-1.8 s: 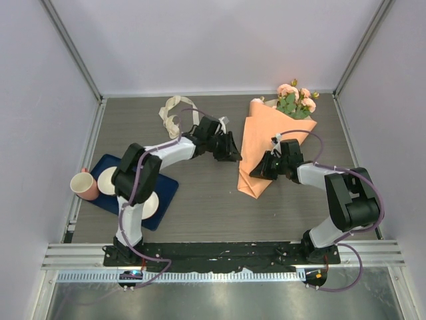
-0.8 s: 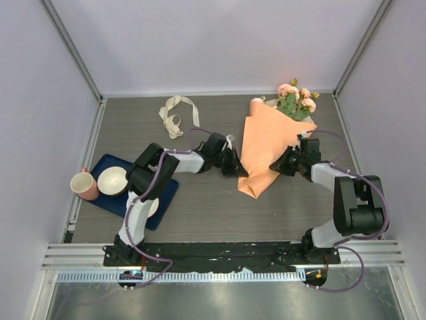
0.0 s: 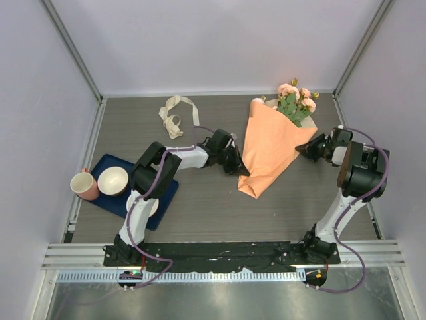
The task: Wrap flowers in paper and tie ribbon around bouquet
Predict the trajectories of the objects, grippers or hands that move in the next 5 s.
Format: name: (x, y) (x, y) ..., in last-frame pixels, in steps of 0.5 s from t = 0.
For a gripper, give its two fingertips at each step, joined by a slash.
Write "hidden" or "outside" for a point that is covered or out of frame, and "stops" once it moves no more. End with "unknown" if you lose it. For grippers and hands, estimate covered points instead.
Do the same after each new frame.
robot's right gripper: (297, 149)/(297, 149) (315, 135)/(315, 135) (289, 127)/(298, 134) (256, 186)/(256, 186) (252, 177)/(252, 177) (254, 187)/(254, 187) (259, 179)/(260, 180) (269, 190)/(269, 191) (256, 188)/(257, 189) (265, 184)/(267, 185) (275, 178)/(276, 179)

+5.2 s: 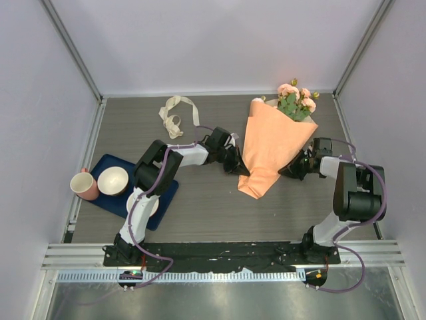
robot's left gripper: (249, 175)/(249, 175) (249, 175)/(249, 175) (249, 176)/(249, 176) (249, 176)/(249, 176) (249, 176)/(249, 176) (249, 176)/(249, 176) (249, 176)/(249, 176) (249, 176)/(249, 176) (244, 176)/(249, 175) (237, 154)/(250, 150) (246, 156)/(253, 153)
robot's right gripper: (280, 172)/(280, 172) (296, 155)/(296, 156) (307, 143)/(307, 143) (321, 128)/(321, 128) (314, 124)/(319, 130) (258, 190)/(258, 190) (256, 197)/(256, 197) (254, 185)/(254, 185) (257, 192)/(257, 192) (258, 173)/(258, 173) (267, 170)/(267, 170)

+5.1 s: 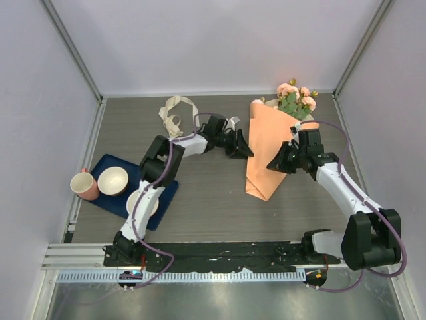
rose bouquet in orange paper: (278, 136) (294, 136) (311, 136) stops
cream ribbon: (177, 115) (177, 115) (177, 115) (177, 115) (177, 115) (177, 115) (178, 118) (191, 137) (214, 171) stops
robot's left gripper: (250, 158)/(254, 156) (290, 163)/(290, 162) (297, 164)/(304, 156) (229, 157)/(241, 152) (162, 158)/(181, 149) (161, 145)/(172, 132) (166, 130)/(172, 120) (187, 146)/(187, 146) (206, 188)/(222, 182) (175, 157)/(185, 144) (182, 158)/(189, 149)
robot's right gripper: (268, 166)/(268, 167) (284, 147)/(284, 147) (294, 149)/(295, 149) (247, 120)/(259, 124) (193, 117)/(209, 116) (194, 118)/(207, 118) (193, 124)/(205, 125) (206, 153)/(220, 155) (242, 174)/(260, 176) (205, 150)/(221, 148) (193, 148)/(206, 147)

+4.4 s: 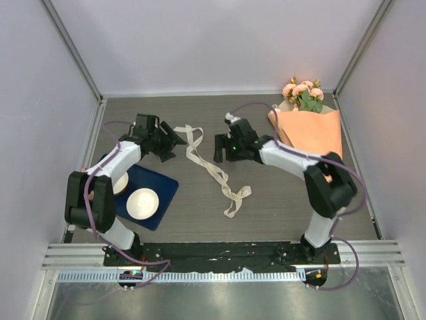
cream ribbon: (214, 171) (214, 171) (214, 171) (216, 171) (223, 171) (226, 173) (232, 175) (238, 176) (245, 173) (241, 172) (238, 171)
robot's left gripper: (176, 155)/(186, 143) (181, 159)/(188, 151) (185, 156)/(191, 148) (187, 156)/(194, 145) (197, 151)/(198, 151) (148, 128)/(148, 128) (151, 138)/(151, 138) (152, 139)/(152, 139) (137, 136)/(137, 136) (142, 141)/(155, 126) (265, 147)/(278, 142)
robot's right gripper: (215, 160)/(231, 157) (194, 147)/(207, 145) (193, 150)/(200, 150) (203, 149)/(203, 149) (252, 157)/(252, 157) (341, 199)/(341, 199) (361, 211)/(361, 211) (376, 204)/(376, 204) (386, 210)/(386, 210) (378, 193)/(385, 216) (330, 149)/(343, 162)

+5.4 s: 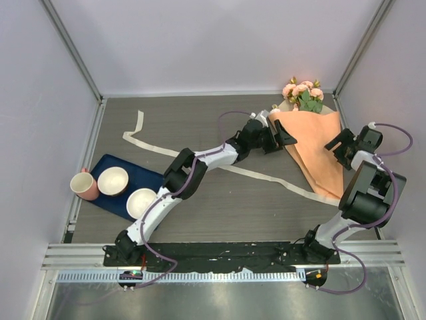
rose bouquet in orange paper: (311, 136) (311, 136) (311, 136) (305, 134) (304, 133) (304, 133) (301, 133) (303, 132) (300, 135) (272, 147) (245, 160)
robot's left gripper: (284, 149)/(297, 142) (291, 160)/(305, 150) (296, 159)/(300, 154) (285, 150)/(285, 150) (284, 150)/(284, 150) (283, 150)/(283, 150) (285, 150)/(285, 150) (289, 139)/(289, 139) (282, 141)/(282, 141) (246, 147)/(246, 147) (213, 162)/(213, 162)
robot's right gripper: (326, 147)/(339, 160) (331, 139)/(343, 152) (336, 132)/(349, 145) (314, 139)/(330, 152) (294, 138)/(314, 143) (292, 145)/(310, 148) (296, 145)/(296, 145) (300, 139)/(301, 139) (297, 142)/(298, 142) (256, 159)/(257, 160) (235, 169)/(236, 169)

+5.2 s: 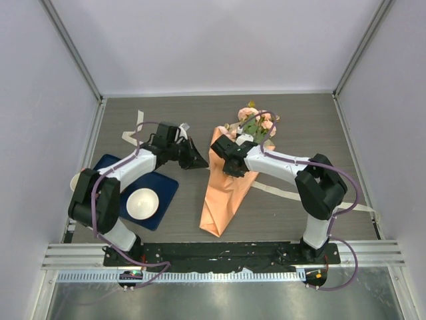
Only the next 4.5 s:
cream ribbon: (241, 177) (241, 177) (241, 177) (241, 177) (240, 177) (236, 173) (231, 169) (217, 162) (199, 151) (197, 149)
robot's left gripper: (207, 165)/(207, 165) (195, 160)/(199, 157) (198, 170)/(213, 165) (203, 181)/(211, 177) (212, 176)/(213, 175) (214, 173)/(214, 172) (201, 164)/(212, 155) (145, 152)/(156, 134) (128, 146)/(138, 130) (136, 136)/(136, 136)
robot's right gripper: (232, 173)/(233, 173) (225, 170)/(244, 174) (277, 168)/(294, 184) (292, 183)/(302, 202) (335, 198)/(340, 220) (348, 195)/(353, 210) (349, 200)/(349, 200) (294, 157)/(294, 157) (225, 123)/(225, 123) (193, 125)/(193, 125)

